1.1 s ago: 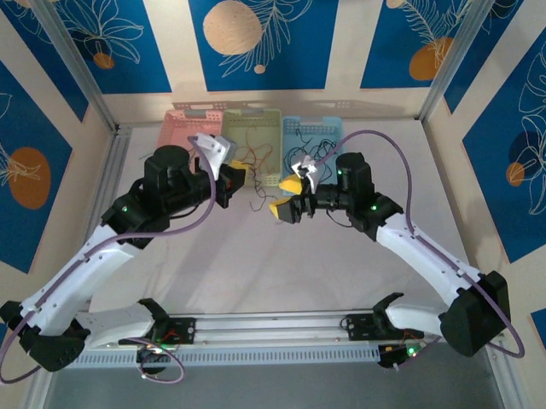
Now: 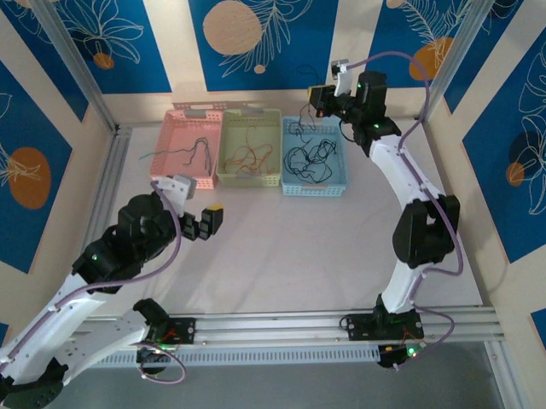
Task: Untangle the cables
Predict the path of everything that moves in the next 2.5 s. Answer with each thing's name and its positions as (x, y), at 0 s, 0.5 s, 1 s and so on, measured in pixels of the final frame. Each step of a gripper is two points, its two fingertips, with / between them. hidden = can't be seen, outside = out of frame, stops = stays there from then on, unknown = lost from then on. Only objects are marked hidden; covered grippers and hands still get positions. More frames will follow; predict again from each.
thin black cable: (304, 115) (307, 131) (311, 147) (313, 157) stops
robot's left gripper: (186, 190)/(219, 204) (185, 203)/(218, 213) (163, 211)/(196, 213) (154, 203)/(185, 202) (158, 194)/(188, 194) (159, 194)/(189, 194)
robot's right gripper: (308, 90)/(308, 90) (305, 138)/(319, 140) (334, 182)/(350, 183) (353, 196)/(368, 197) (351, 188)/(379, 191) (348, 189)/(376, 190)

